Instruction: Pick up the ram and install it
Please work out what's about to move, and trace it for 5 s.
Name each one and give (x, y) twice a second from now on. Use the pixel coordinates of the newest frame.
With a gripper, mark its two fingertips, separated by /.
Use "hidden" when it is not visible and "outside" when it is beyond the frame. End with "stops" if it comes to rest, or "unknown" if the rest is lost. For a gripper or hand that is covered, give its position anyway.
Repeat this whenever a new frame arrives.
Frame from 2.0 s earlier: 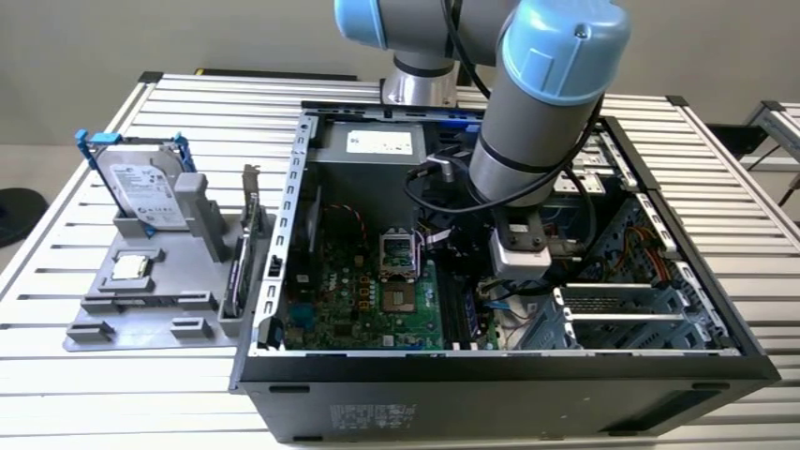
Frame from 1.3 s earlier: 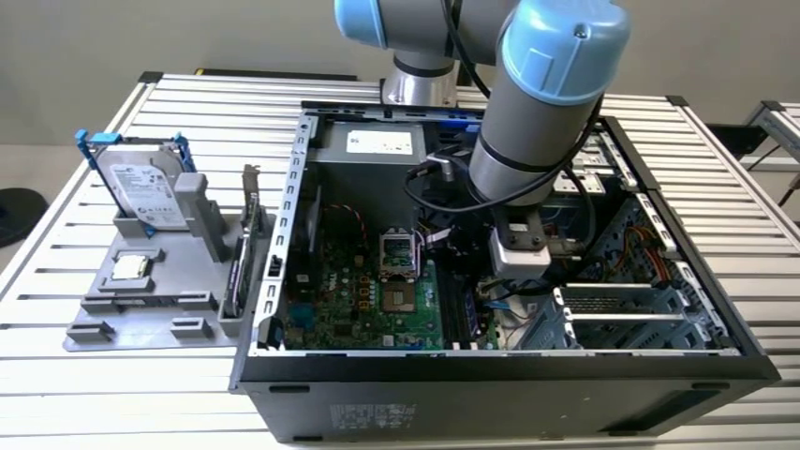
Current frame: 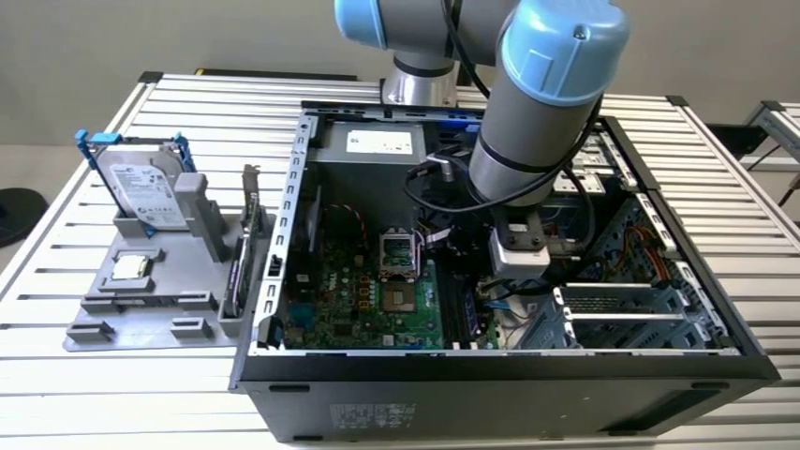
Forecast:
gripper: (466, 286)/(466, 286) (465, 286)/(465, 286) (465, 286)/(465, 286) (465, 286)/(465, 286) (433, 280)/(500, 281) (433, 280)/(500, 282) (433, 279)/(500, 281) (434, 275)/(502, 277) (436, 270)/(505, 272) (449, 269)/(492, 270) (469, 274)/(469, 274)

